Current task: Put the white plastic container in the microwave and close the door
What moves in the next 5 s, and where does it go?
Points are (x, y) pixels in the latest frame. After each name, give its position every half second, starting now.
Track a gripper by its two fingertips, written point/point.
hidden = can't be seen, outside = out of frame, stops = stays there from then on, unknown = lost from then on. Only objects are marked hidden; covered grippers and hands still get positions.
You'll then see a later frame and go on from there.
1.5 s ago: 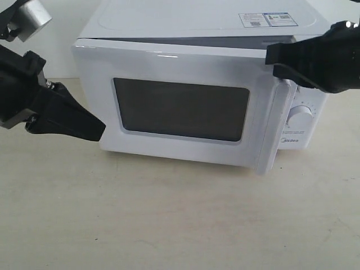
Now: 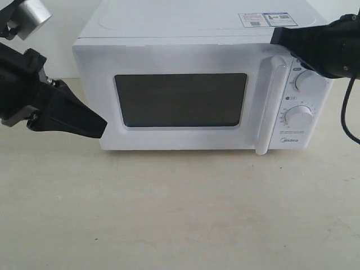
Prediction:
robot's left gripper: (114, 132)/(116, 133) (114, 134)/(116, 135) (120, 130)/(121, 130) (126, 118)/(128, 118) (122, 118)/(124, 118) outside outside outside stops
robot's right gripper: (296, 50)/(296, 50) (293, 39)/(293, 39) (339, 95)/(339, 95) outside outside outside outside outside outside outside outside

